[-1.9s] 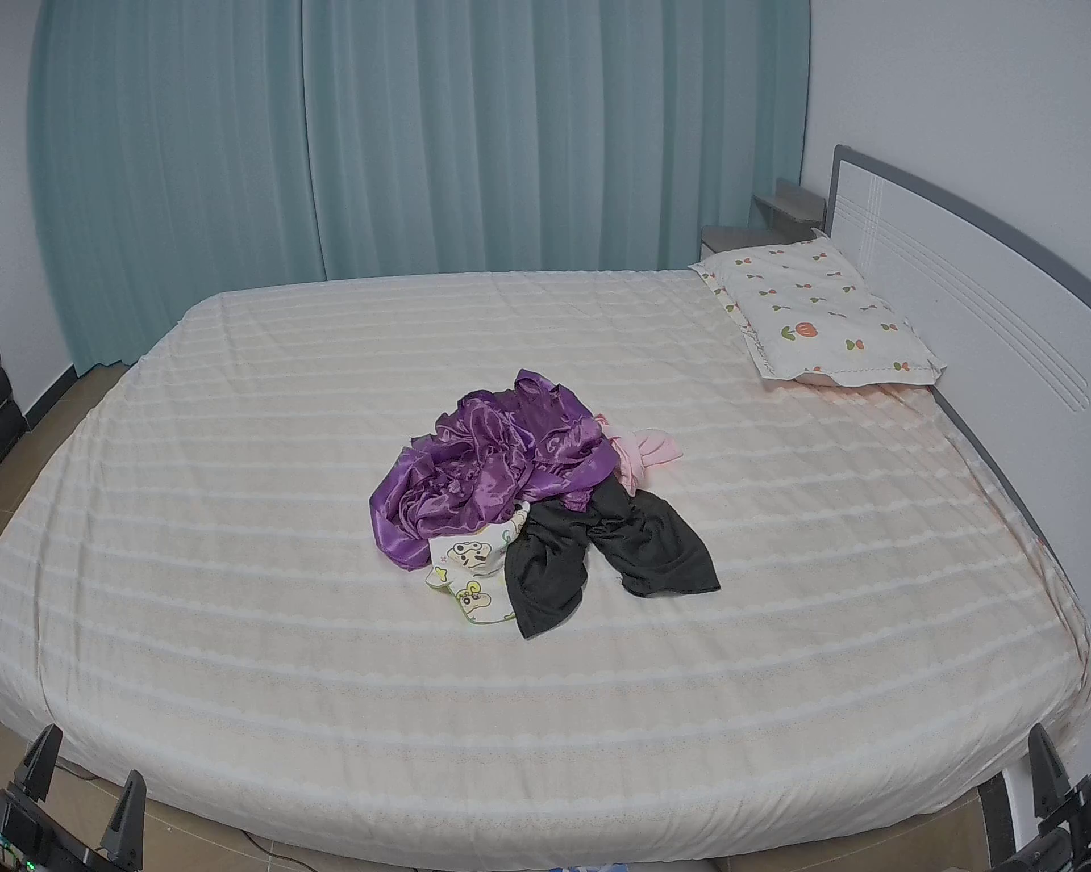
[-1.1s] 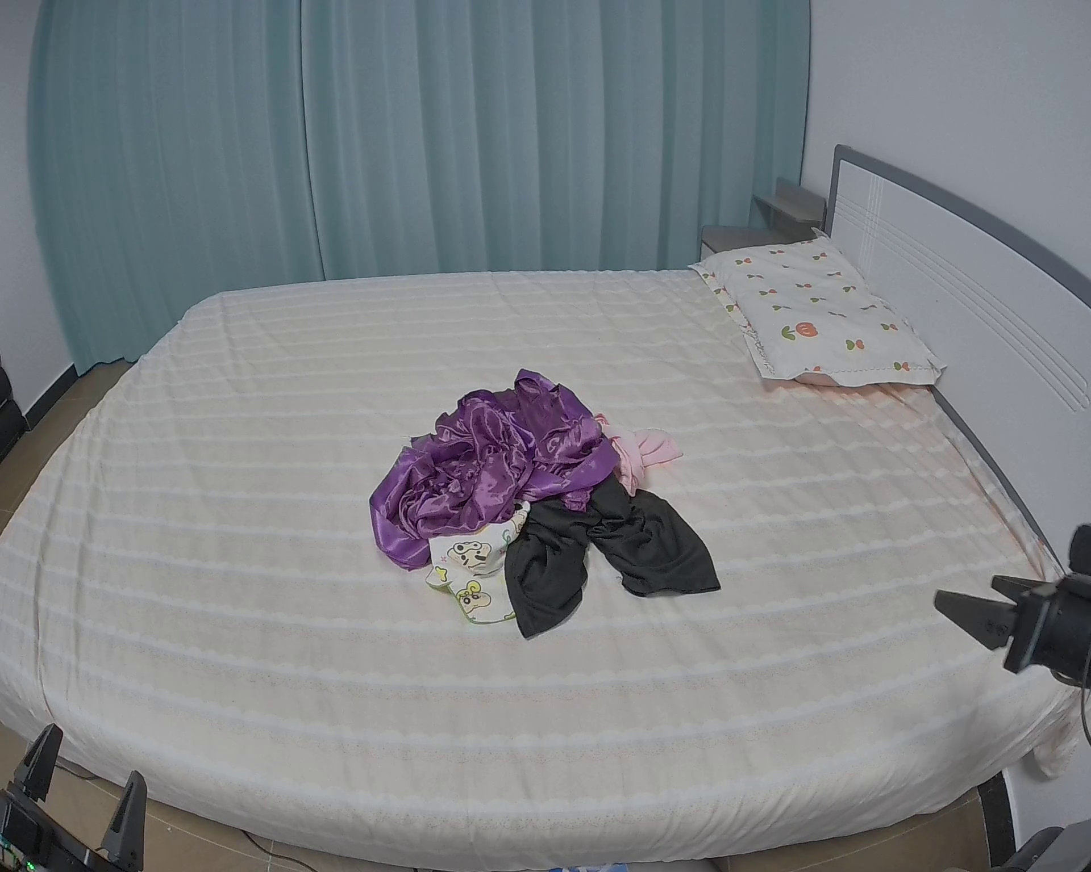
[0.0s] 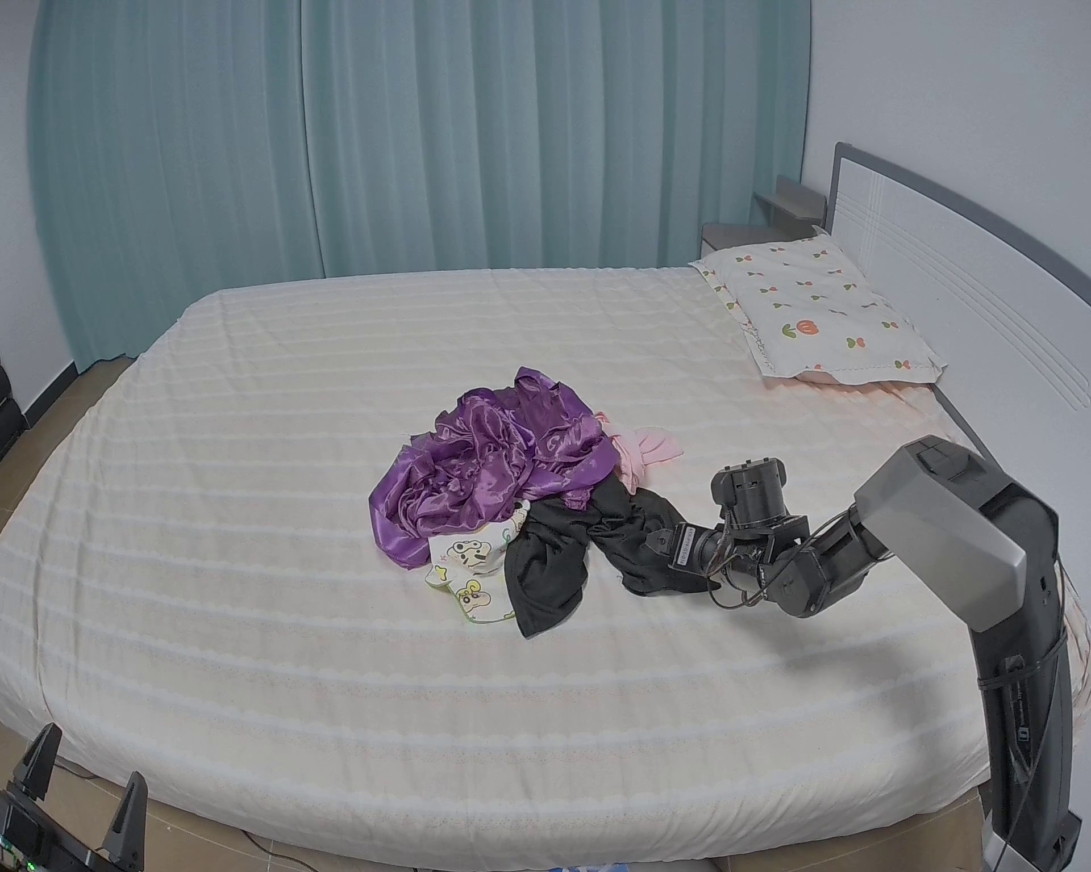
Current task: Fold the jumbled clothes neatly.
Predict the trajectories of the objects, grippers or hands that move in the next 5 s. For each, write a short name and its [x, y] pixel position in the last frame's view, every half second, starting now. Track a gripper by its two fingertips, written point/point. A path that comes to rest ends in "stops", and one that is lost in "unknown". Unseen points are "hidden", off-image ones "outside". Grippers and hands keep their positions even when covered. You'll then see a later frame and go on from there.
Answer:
black T-shirt: [605, 545] [602, 545] [602, 547] [612, 554] [621, 561] [624, 565] [624, 566] [625, 568] [625, 570] [626, 570] [625, 557]
robot's left gripper: [57, 727]/[137, 775] [58, 727]/[137, 775] [57, 727]/[137, 774] [31, 703]/[105, 753] [66, 627]/[136, 675] [242, 633]/[325, 651] [408, 622]/[492, 608] [512, 635]/[586, 614] [510, 625]/[582, 603] [515, 611]/[576, 590] [523, 586]/[528, 583]
robot's right gripper: [660, 532]/[724, 549] [659, 548]/[710, 560] [685, 563]/[688, 565] [713, 581]/[715, 582] [737, 595]/[739, 598] [736, 609]/[738, 612] [736, 614]/[738, 617] [735, 618]/[738, 621] [735, 619]/[737, 622] [734, 619]/[736, 621] [731, 602]/[732, 604]

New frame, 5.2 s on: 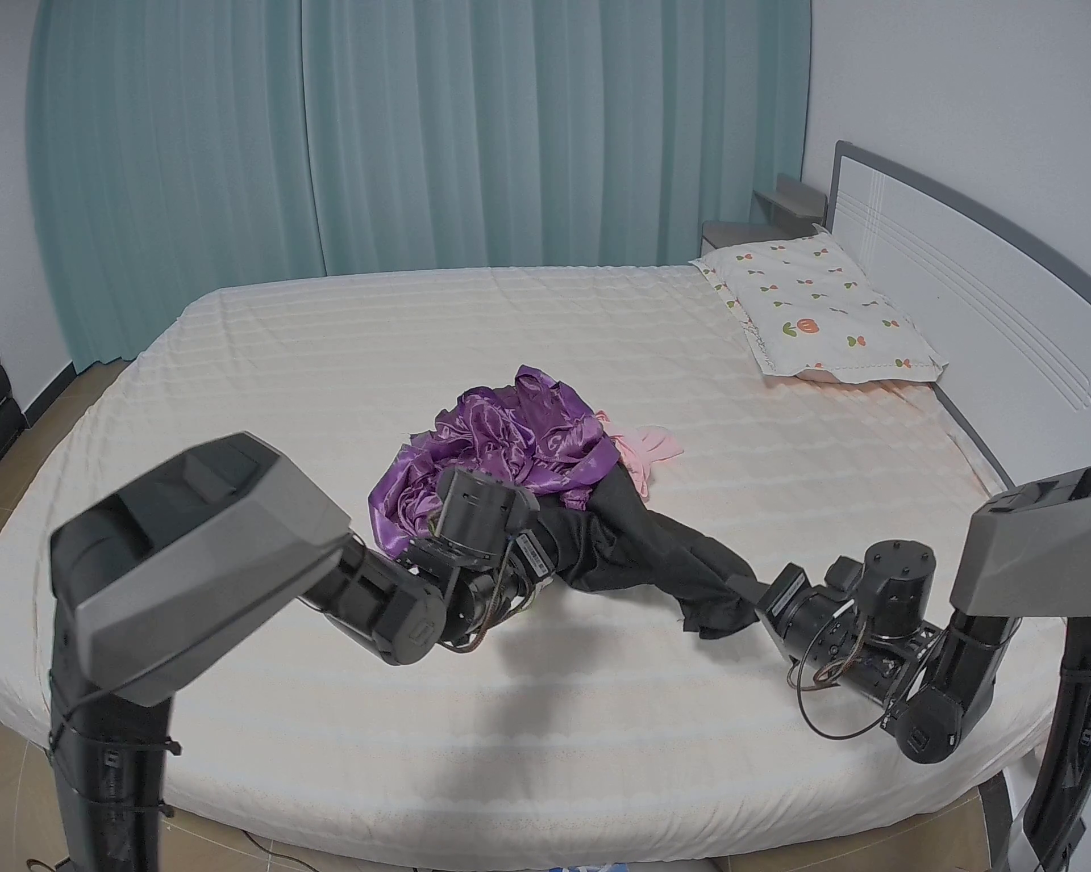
black T-shirt: [624, 548] [610, 531] [574, 574] [572, 575] [571, 568] [571, 565] [570, 564] [563, 565] [562, 574] [577, 590] [586, 604]
robot's left gripper: [514, 558]/[519, 555] [466, 480]/[471, 475] [468, 548]/[472, 543] [454, 549]/[457, 543] [450, 561]/[453, 555] [449, 560]/[453, 554] [442, 559]/[445, 552] [418, 540]/[421, 533] [411, 540]/[414, 533] [408, 550]/[411, 544] [403, 549]/[405, 543]
robot's right gripper: [737, 563]/[738, 566] [773, 409]/[774, 413] [715, 521]/[717, 524] [712, 525]/[714, 527] [716, 518]/[718, 521] [718, 520]/[719, 523] [715, 519]/[717, 522] [710, 517]/[712, 520] [656, 532]/[658, 534] [641, 537]/[644, 539] [648, 531]/[651, 533]

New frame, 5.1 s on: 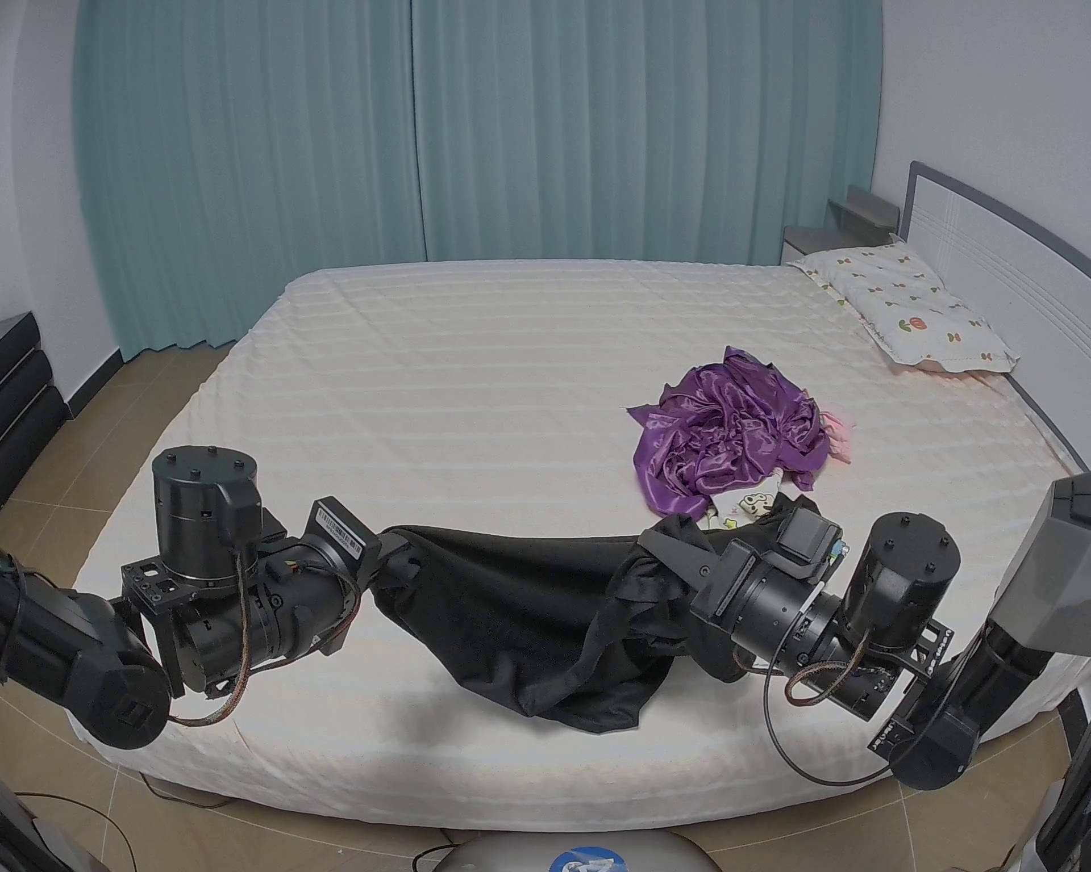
black T-shirt: [588, 606] [588, 623] [588, 630] [579, 653] [623, 620] [624, 581] [571, 571] [577, 580] [588, 588] [576, 628] [568, 661]
robot's left gripper: [402, 549]/[405, 542] [399, 558]/[402, 552] [392, 581]/[396, 574] [341, 608]/[344, 601] [258, 493]/[260, 483] [284, 450]/[287, 442] [322, 482]/[325, 474] [342, 424]/[344, 417] [362, 432]/[364, 425] [375, 474]/[389, 434] [368, 512]/[391, 437]
robot's right gripper: [650, 530]/[653, 532] [657, 531]/[660, 533] [681, 563]/[683, 564] [766, 582]/[767, 583] [1002, 304]/[996, 310] [856, 147]/[856, 153] [745, 255]/[746, 259] [751, 216]/[752, 220] [735, 238]/[737, 242] [688, 309]/[699, 323] [680, 432]/[732, 464]

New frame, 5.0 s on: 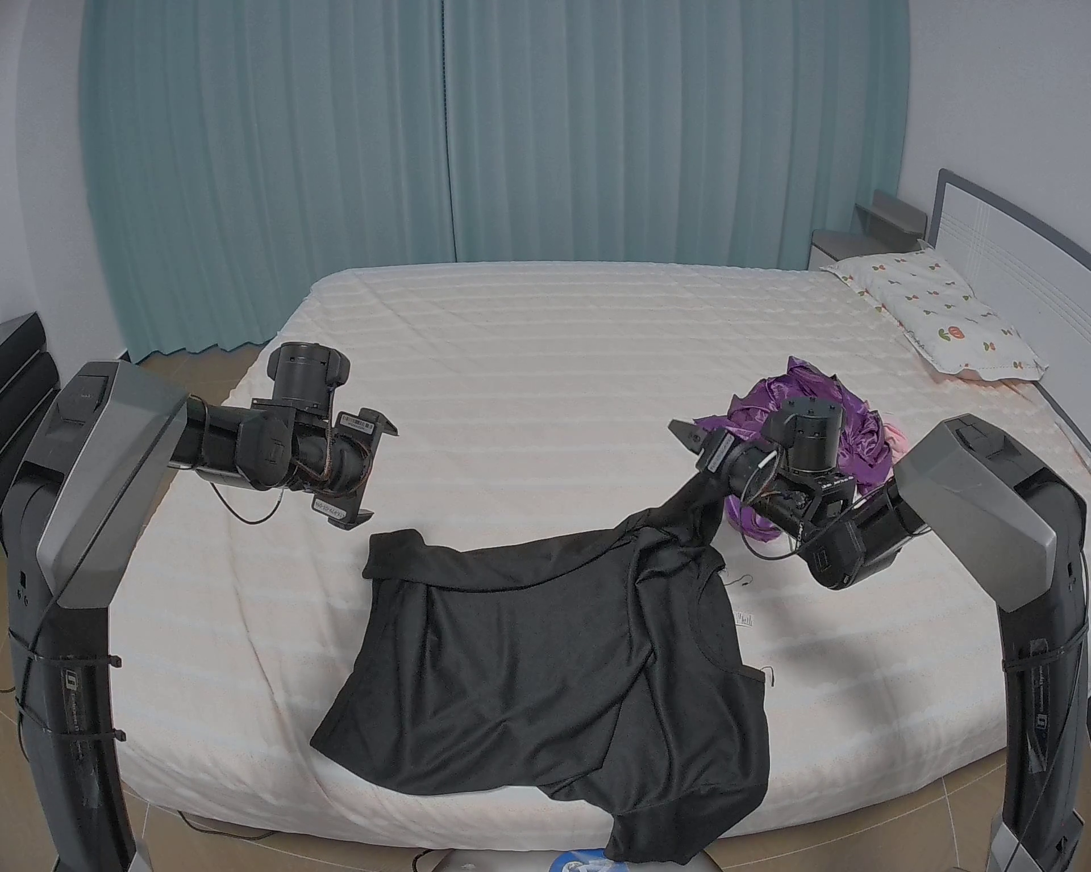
robot's left gripper: [368, 512]/[391, 437] [348, 580]/[379, 504] [331, 648]/[364, 570] [306, 685]/[344, 615] [299, 718]/[349, 666] [314, 727]/[362, 687] [318, 760]/[322, 758] [291, 767]/[295, 766] [291, 766]/[295, 764] [301, 769]/[305, 767] [303, 767]/[307, 766]
robot's right gripper: [680, 432]/[732, 464] [716, 466]/[769, 495] [751, 412]/[789, 458] [738, 529]/[781, 570] [736, 567]/[776, 607] [736, 572]/[776, 611] [730, 574]/[771, 612] [701, 598]/[748, 625] [732, 596]/[735, 598] [759, 513]/[764, 516] [748, 509]/[794, 534]

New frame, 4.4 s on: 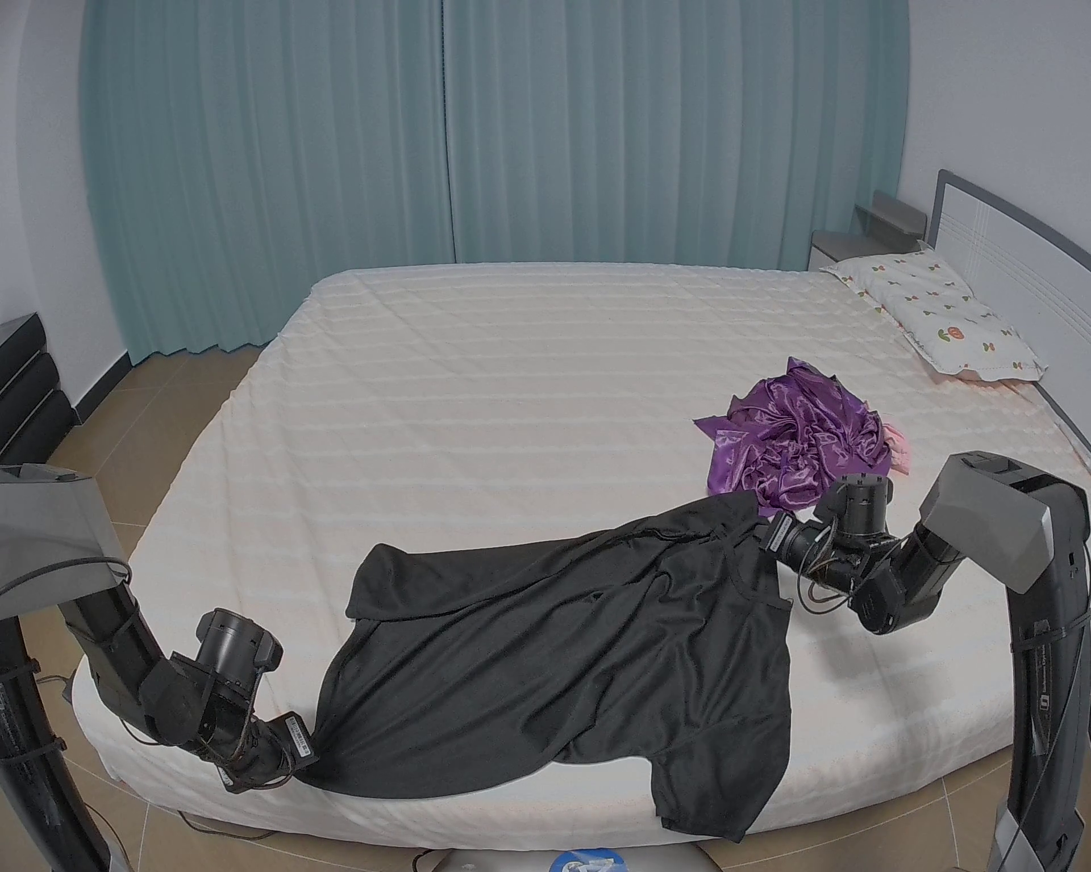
black T-shirt: [575, 651] [575, 650] [575, 649] [575, 649] [577, 651] [584, 655] [592, 660] [596, 666] [598, 667] [604, 665] [608, 653]
robot's left gripper: [300, 769]/[304, 768] [303, 768]/[307, 766] [304, 768]/[307, 766] [308, 769]/[312, 767] [308, 769]/[311, 767] [306, 769]/[310, 768] [300, 785]/[305, 783] [295, 790]/[330, 777] [272, 776]/[342, 747] stops
robot's right gripper: [761, 520]/[764, 522] [734, 511]/[781, 534] [788, 509]/[827, 544] [768, 609]/[811, 637] [751, 659]/[788, 672] [802, 687]/[805, 687] [843, 702]/[846, 702] [816, 691]/[853, 694] [807, 643]/[842, 677] [804, 642]/[836, 679] [801, 648]/[833, 684]

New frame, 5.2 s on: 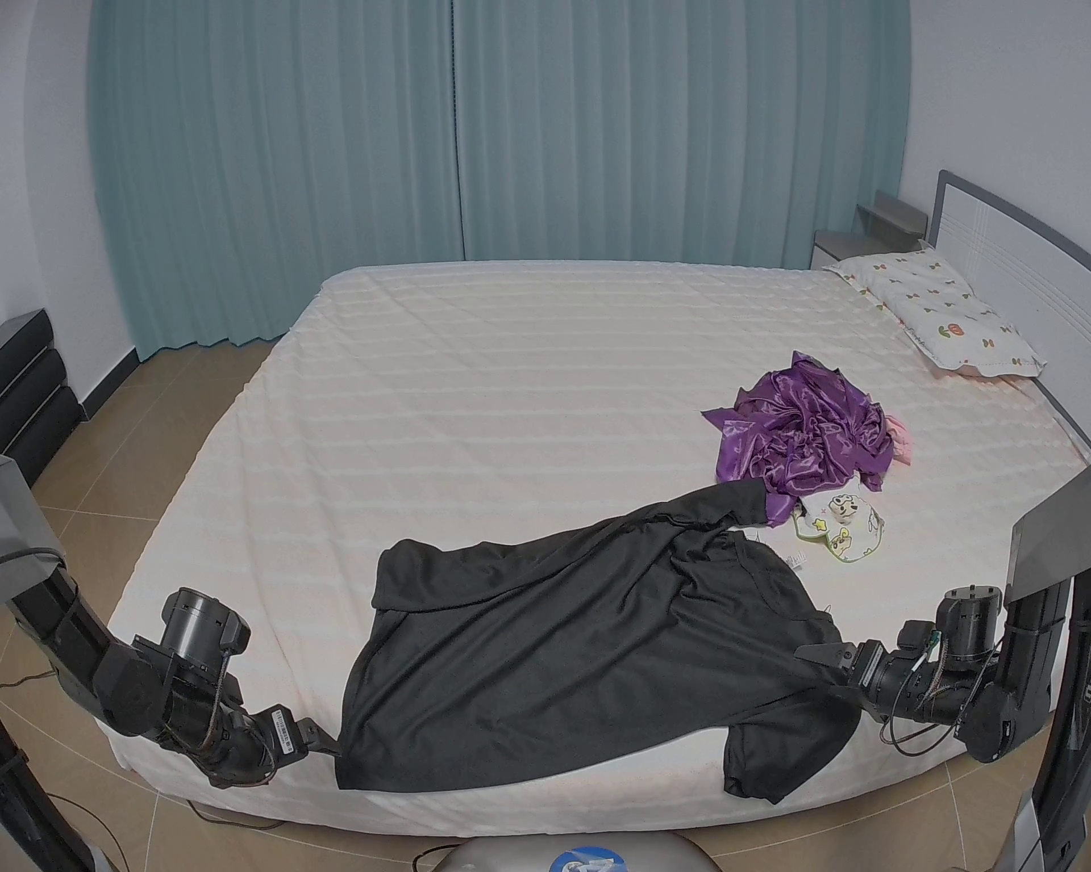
black T-shirt: [609, 645] [605, 637] [617, 644] [625, 650] [625, 657] [624, 665] [624, 666] [623, 665] [612, 658] [599, 650] [586, 642]
robot's left gripper: [269, 777]/[339, 749] [277, 763]/[344, 726] [279, 763]/[345, 725] [287, 743]/[346, 692] [301, 718]/[359, 664] [356, 591]/[410, 535] [391, 578]/[444, 531] [400, 561]/[404, 558] [348, 499]/[351, 497] [326, 534]/[370, 487] [314, 586]/[359, 534]
robot's right gripper: [801, 648]/[833, 685] [798, 650]/[831, 686] [796, 653]/[829, 687] [794, 655]/[828, 690] [794, 656]/[827, 691] [788, 661]/[823, 695] [785, 664]/[820, 697] [786, 664]/[821, 697] [787, 663]/[823, 696] [788, 664]/[824, 698] [786, 672]/[824, 704]

